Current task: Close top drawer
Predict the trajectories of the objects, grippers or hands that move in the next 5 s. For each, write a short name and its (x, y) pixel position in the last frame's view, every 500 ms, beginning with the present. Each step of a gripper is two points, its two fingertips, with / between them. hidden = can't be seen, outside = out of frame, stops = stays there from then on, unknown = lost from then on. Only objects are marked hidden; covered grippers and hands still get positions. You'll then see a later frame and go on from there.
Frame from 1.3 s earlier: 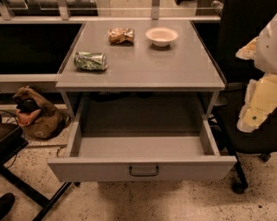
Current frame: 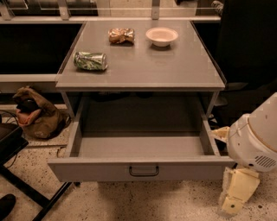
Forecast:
gray drawer with black handle: (142, 142) (142, 142) (142, 142) (142, 142) (142, 142) (142, 137) (142, 119) (142, 119) (142, 117) (142, 112) (142, 107)
robot gripper: (211, 133)/(224, 215) (208, 142)/(219, 219) (198, 155)/(210, 219) (188, 166)/(200, 219) (183, 170)/(195, 219) (174, 161)/(185, 215) (162, 143)/(169, 198) (158, 139)/(165, 192) (155, 132)/(161, 181) (154, 126)/(159, 173) (153, 120)/(157, 166)

